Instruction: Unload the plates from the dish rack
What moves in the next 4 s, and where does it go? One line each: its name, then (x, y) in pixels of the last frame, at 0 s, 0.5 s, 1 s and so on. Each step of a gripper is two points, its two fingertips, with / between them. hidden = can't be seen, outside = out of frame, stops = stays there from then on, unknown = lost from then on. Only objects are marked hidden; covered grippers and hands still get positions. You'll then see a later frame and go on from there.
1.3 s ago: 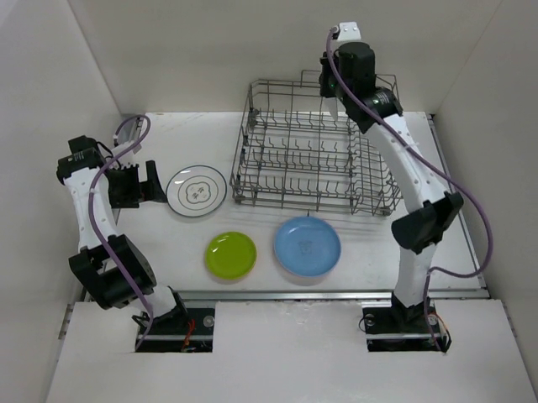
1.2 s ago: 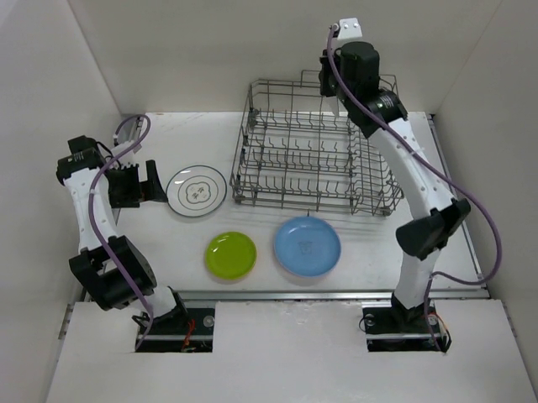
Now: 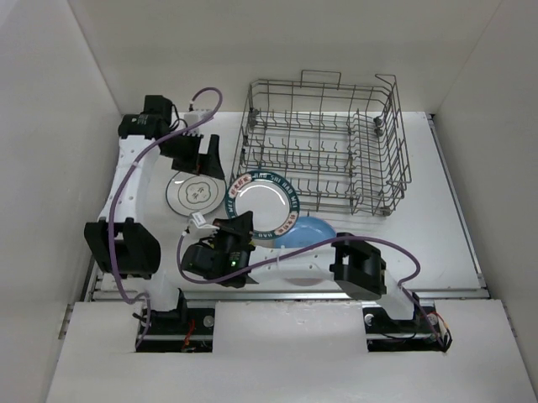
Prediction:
white plate with teal lettered rim: (262, 205) (263, 206) (262, 212) (260, 206) (238, 197) (214, 193) (198, 190) stops
robot's left gripper: (201, 173)/(225, 177) (235, 190)/(243, 193) (242, 195)/(244, 195) (237, 189)/(239, 190) (199, 152)/(201, 152) (164, 171)/(165, 170) (169, 197)/(185, 185) (136, 177)/(165, 167) (85, 183)/(125, 169)
robot's right gripper: (248, 213)/(249, 212) (249, 214)/(250, 212) (248, 220)/(256, 210) (233, 231)/(256, 208) (255, 195)/(288, 181) (278, 154)/(310, 153) (278, 153)/(311, 151) (343, 134)/(379, 142) outside

